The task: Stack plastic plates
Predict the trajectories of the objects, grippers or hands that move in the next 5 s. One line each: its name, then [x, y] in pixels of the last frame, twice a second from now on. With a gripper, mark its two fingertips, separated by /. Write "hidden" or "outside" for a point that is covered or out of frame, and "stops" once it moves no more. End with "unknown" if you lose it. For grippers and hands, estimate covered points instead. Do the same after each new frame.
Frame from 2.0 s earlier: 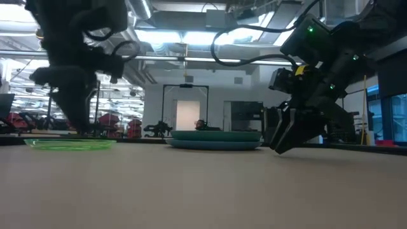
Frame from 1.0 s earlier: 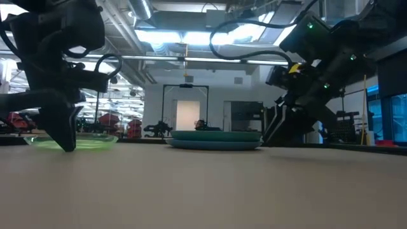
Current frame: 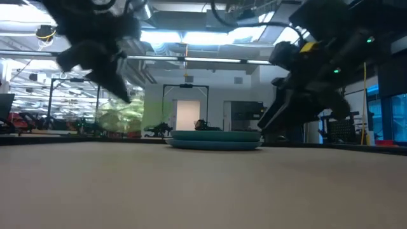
translucent green plastic plate: [135, 118] [188, 109] [221, 110] [222, 127] [223, 130] stops
translucent green plastic plate: hidden hidden hidden hidden hidden hidden hidden hidden [52, 124] [158, 91] [205, 100]
robot's left gripper: [129, 102]/[129, 102] [195, 86]/[195, 86] [214, 115]/[214, 115] [210, 94]/[211, 98] [126, 63]/[119, 56] outside outside outside outside [140, 80]/[140, 80] [202, 92]/[202, 92]
robot's right gripper: [264, 130]/[260, 125] [268, 122]/[263, 118] [275, 130]/[270, 126] [275, 130]/[270, 126] [268, 122]/[263, 118] [261, 114]/[258, 110] [261, 115]/[258, 110] [261, 115]/[258, 110] [260, 113]/[257, 108] [260, 113]/[257, 108] [263, 115]/[259, 112]

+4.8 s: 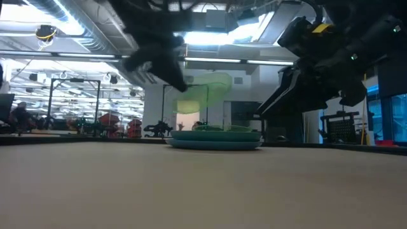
translucent green plastic plate: [202, 94] [209, 111] [215, 128] hidden hidden hidden hidden hidden hidden hidden hidden
robot's left gripper: [183, 89]/[183, 89] [205, 98]/[205, 98] [201, 103]/[201, 104] [188, 87]/[186, 88] [149, 81]/[149, 80] [122, 75]/[122, 75] [112, 48]/[112, 48] [107, 57]/[106, 57] [108, 60]/[108, 60] stops
robot's right gripper: [262, 115]/[259, 112] [262, 115]/[259, 112] [252, 116]/[251, 112] [237, 102]/[237, 97] [236, 83]/[236, 84] [270, 68]/[270, 68] [302, 60]/[302, 60] [314, 62]/[314, 62] [317, 66]/[317, 66] stops

